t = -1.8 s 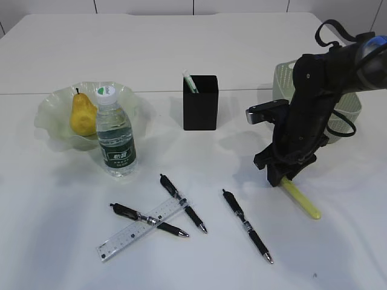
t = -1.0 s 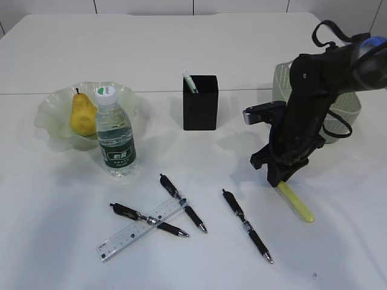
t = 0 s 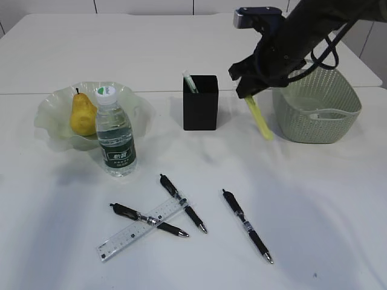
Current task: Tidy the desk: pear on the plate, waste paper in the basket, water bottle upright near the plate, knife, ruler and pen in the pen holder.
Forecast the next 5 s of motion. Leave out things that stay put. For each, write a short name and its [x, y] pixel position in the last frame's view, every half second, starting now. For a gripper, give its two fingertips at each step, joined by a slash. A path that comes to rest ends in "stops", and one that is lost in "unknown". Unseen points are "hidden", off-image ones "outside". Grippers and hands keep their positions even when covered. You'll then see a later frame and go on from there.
yellow utility knife: [255, 112] [233, 87] [211, 63] [205, 60] [204, 67] [203, 80] [203, 94] [203, 97] stops
robot's left gripper: outside outside outside outside outside outside outside outside outside outside outside/[1, 139]
robot's right gripper: [244, 95]/[249, 94] [214, 56]/[218, 55] [202, 41]/[207, 40] [202, 45]/[206, 44] [199, 55]/[204, 54] [193, 65]/[207, 60] [193, 41]/[208, 37] [218, 63]/[235, 59] [233, 76]/[254, 70] [210, 92]/[233, 85] [212, 99]/[235, 91]

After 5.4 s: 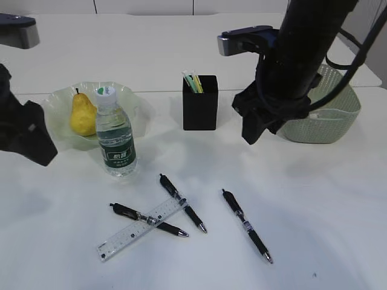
robot's left gripper: [13, 143]/[43, 155] [97, 149]/[122, 172] [149, 146]/[171, 168] [157, 172]/[178, 194] [160, 186]/[179, 209] [166, 185]/[185, 207] [167, 194]/[186, 216] [168, 200]/[186, 222] [169, 202]/[186, 222] [171, 205]/[183, 218] [172, 206]/[182, 217]
robot's right gripper: [247, 138]/[267, 129] [266, 136]/[286, 128] [266, 135]/[286, 127] [267, 135]/[287, 127] [268, 135]/[288, 127] stops

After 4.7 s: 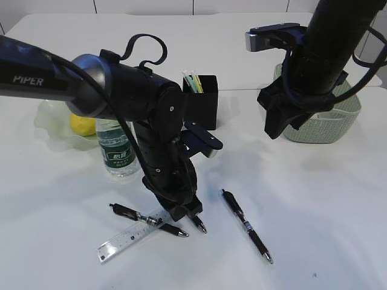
clear plastic ruler: [144, 230] [144, 230] [143, 231] [146, 220] [153, 203] [164, 179] [186, 145] [208, 111] [216, 82] [210, 60] [200, 41]
robot's left gripper: [172, 206]/[182, 217] [172, 206]/[182, 217] [172, 206]/[181, 217] [170, 208]/[179, 219] [176, 189]/[185, 199] [190, 153]/[200, 162] [210, 117]/[220, 126] [229, 82]/[241, 90] [237, 52]/[248, 61] [226, 29]/[238, 36] [208, 12]/[220, 18]
robot's right gripper: [271, 135]/[290, 126] [271, 135]/[290, 126] [271, 135]/[290, 126] [271, 135]/[290, 126] [271, 135]/[290, 126] [288, 129]/[309, 122] [308, 124]/[329, 118] stops

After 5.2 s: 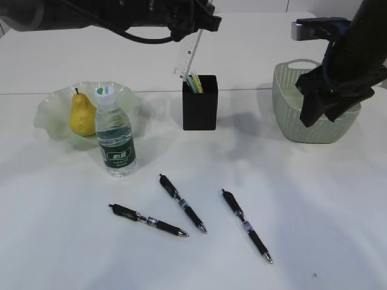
clear plastic ruler: [196, 35] [197, 24] [203, 31] [208, 38] [210, 50] [210, 64] [209, 72] [208, 81] [206, 89] stops
robot's left gripper: [204, 3]/[216, 9] outside outside [216, 7]/[229, 11] [217, 20]/[229, 24] [217, 36]/[229, 40] [217, 45]/[228, 49] [212, 47]/[224, 51] [210, 49]/[226, 54] [210, 45]/[227, 51] [206, 26]/[225, 31]

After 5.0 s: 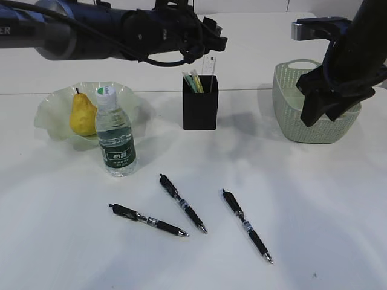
robot's left gripper: [206, 26]/[225, 31] [187, 22]/[207, 28] [93, 25]/[114, 28] outside/[22, 14] outside outside outside outside outside outside outside
robot's right gripper: [308, 122]/[329, 117] [307, 122]/[328, 117] [304, 122]/[325, 117] [299, 119]/[320, 116] [267, 121]/[289, 115] [248, 129]/[271, 123] [228, 158]/[250, 152] [225, 182]/[246, 177] [225, 195]/[246, 189] [219, 201]/[240, 194] [222, 208]/[242, 200]

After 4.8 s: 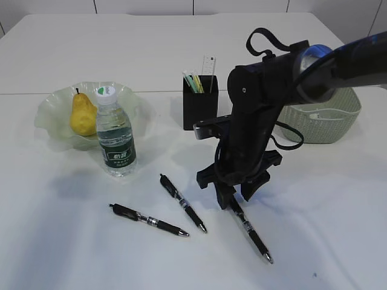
black gel pen: [247, 226] [248, 226] [249, 226] [237, 163] [216, 91] [211, 45] [197, 43] [202, 57] [204, 72] [204, 86] [199, 95]
robot's right gripper: [221, 205]/[242, 198] [224, 208]/[241, 202] [229, 206]/[235, 204] [224, 161]/[229, 159] [203, 70]/[208, 68] [200, 19]/[205, 17] [190, 19]/[196, 18] [195, 34]/[200, 33] [197, 49]/[202, 48] [199, 63]/[207, 61] [199, 63]/[213, 59]

